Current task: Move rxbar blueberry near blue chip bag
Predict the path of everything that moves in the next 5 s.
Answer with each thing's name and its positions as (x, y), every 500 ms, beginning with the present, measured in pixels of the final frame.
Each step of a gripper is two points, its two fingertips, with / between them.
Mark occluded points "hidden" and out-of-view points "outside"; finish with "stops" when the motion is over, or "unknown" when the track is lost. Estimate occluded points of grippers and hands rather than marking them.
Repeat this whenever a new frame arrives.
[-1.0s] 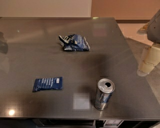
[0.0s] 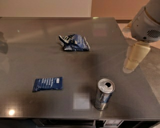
robot gripper with cream fingers: (128, 71)/(124, 30) (116, 70)/(112, 31) (105, 69)/(100, 31) (97, 70)/(91, 32) (88, 72)/(81, 36) (79, 77)/(72, 42) (71, 87)/(64, 52) (62, 96)/(57, 61) (56, 103)/(51, 69) (53, 102)/(49, 71) (51, 97)/(49, 75)

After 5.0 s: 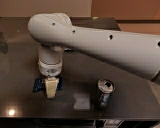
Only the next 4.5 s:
blue RXBAR snack bar: (48, 84) (50, 85) (55, 84) (65, 70) (74, 56) (79, 49) (85, 47) (88, 48) (90, 50) (92, 52)
robot gripper with cream fingers: (51, 97)/(49, 75) (52, 90)/(51, 80) (56, 87)/(55, 79) (65, 72)/(65, 65) (75, 58)/(74, 51) (79, 52)/(79, 46) (84, 49)/(84, 44) (88, 49)/(88, 44) (88, 49)/(88, 44) (88, 54)/(89, 39)

